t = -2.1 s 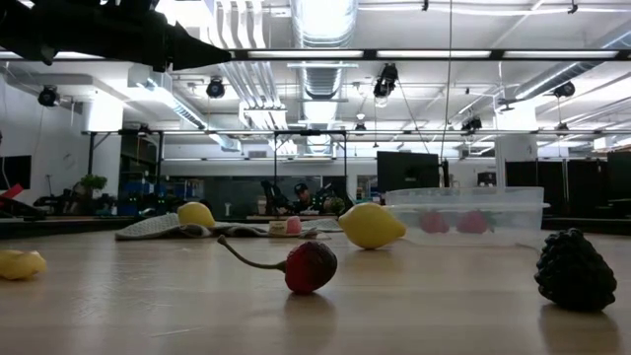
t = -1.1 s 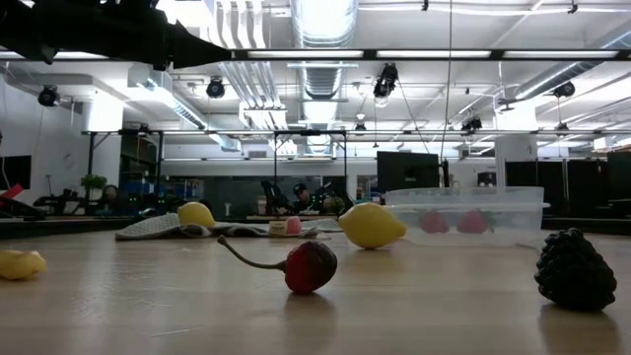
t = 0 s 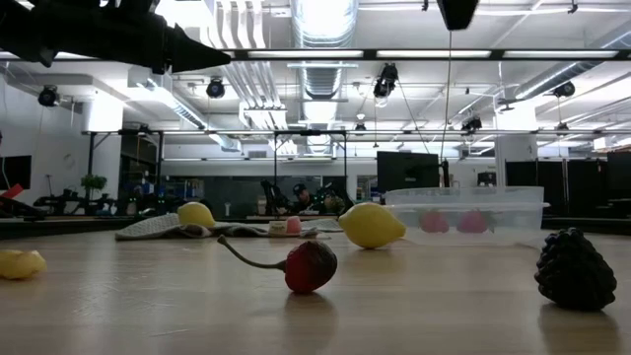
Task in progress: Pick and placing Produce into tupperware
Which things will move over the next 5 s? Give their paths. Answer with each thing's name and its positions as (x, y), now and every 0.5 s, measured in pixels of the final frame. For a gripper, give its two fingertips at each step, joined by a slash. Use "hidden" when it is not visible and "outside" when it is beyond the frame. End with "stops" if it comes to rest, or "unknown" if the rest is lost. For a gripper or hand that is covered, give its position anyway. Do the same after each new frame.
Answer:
robot's right gripper: outside/(461, 29) (548, 93)/(493, 125) (578, 204)/(508, 191) (605, 270)/(521, 237) outside/(555, 270) outside/(561, 274) outside/(558, 275) outside/(555, 275) outside/(551, 274) (627, 314)/(562, 280) (611, 304)/(578, 288)

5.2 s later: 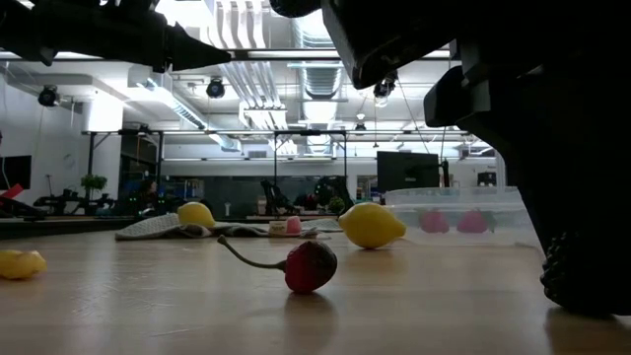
blackberry: (583, 273) (549, 207) (515, 140) (462, 62) (399, 78) (319, 237) (315, 237) (311, 237) stops
robot's right gripper: (618, 305)/(585, 290) (619, 276)/(589, 265) (537, 154)/(522, 156) (473, 51)/(467, 57) (440, 8)/(439, 9) (411, 1)/(411, 1) (410, 2)/(410, 2) outside (379, 72)/(371, 80) (354, 126)/(350, 125) (356, 165)/(350, 164)

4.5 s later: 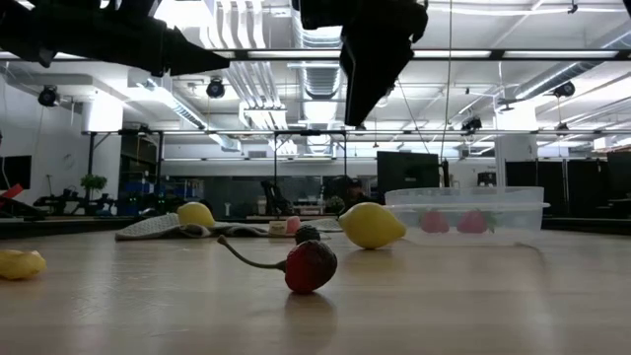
robot's right gripper: (354, 126)/(350, 125) (356, 165)/(350, 164) (360, 198)/(354, 194) (364, 228)/(358, 220) (362, 235)/(357, 225) (369, 244)/(363, 235) (364, 241)/(359, 233) (365, 241)/(361, 235) (371, 242)/(367, 237) (371, 240)/(366, 235) (365, 232)/(361, 230)

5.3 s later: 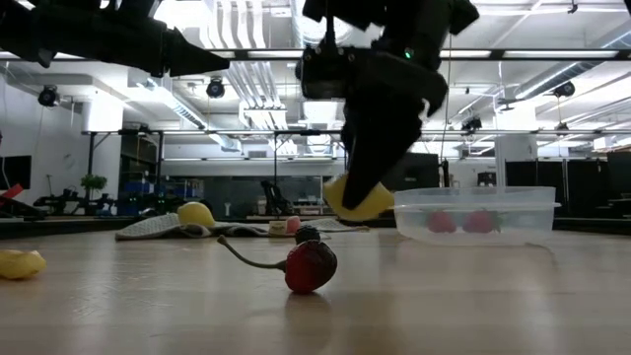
yellow lemon: (358, 196) (371, 118) (409, 129) (448, 140) (468, 185) (473, 193) (474, 194) (471, 192) (483, 207) (492, 219) (488, 219)
robot's right gripper: (348, 207)/(345, 208) (362, 129)/(360, 128) (402, 98)/(401, 98) (440, 151)/(438, 146) (463, 203)/(459, 196) (464, 210)/(460, 203) (464, 210)/(460, 203) (460, 209)/(456, 202) (456, 209)/(455, 201) (446, 188)/(447, 184) (398, 114)/(398, 120)

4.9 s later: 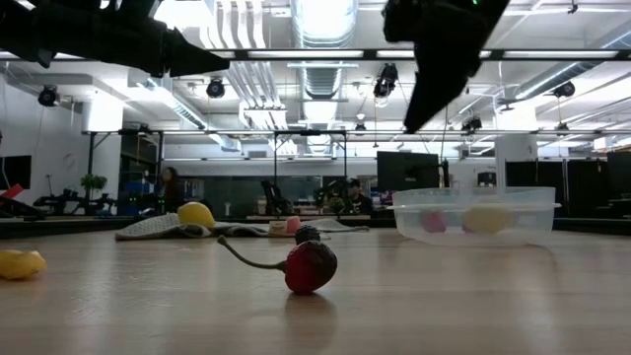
yellow lemon: (487, 219) (491, 219) (504, 219) (518, 219) stops
robot's right gripper: (408, 128)/(410, 133) (386, 98)/(386, 106) (364, 90)/(365, 103) (320, 178)/(328, 180) (301, 242)/(313, 230) (298, 249)/(311, 236) (300, 252)/(312, 239) (299, 252)/(311, 239) (301, 250)/(309, 241) (306, 250)/(309, 246) (312, 252)/(314, 248)

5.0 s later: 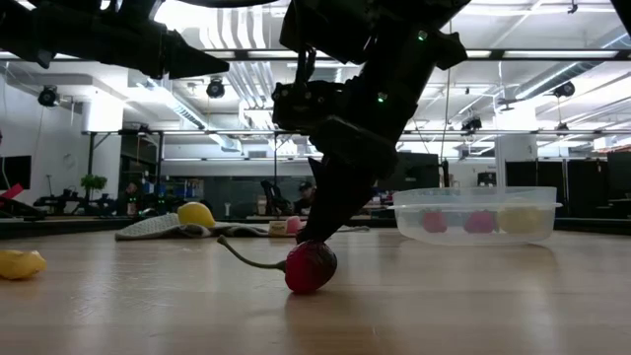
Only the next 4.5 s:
blackberry: (309, 237) (318, 225) (338, 172) (393, 127) (437, 155) (457, 193) (463, 207) (462, 207) (451, 221) (451, 222)
robot's right gripper: (312, 252)/(314, 248) (313, 236)/(315, 233) (329, 174)/(331, 172) (392, 128)/(392, 126) (442, 165)/(441, 161) (464, 204)/(463, 198) (464, 213)/(463, 208) (463, 215)/(462, 208) (459, 215)/(457, 206) (452, 193)/(451, 187)

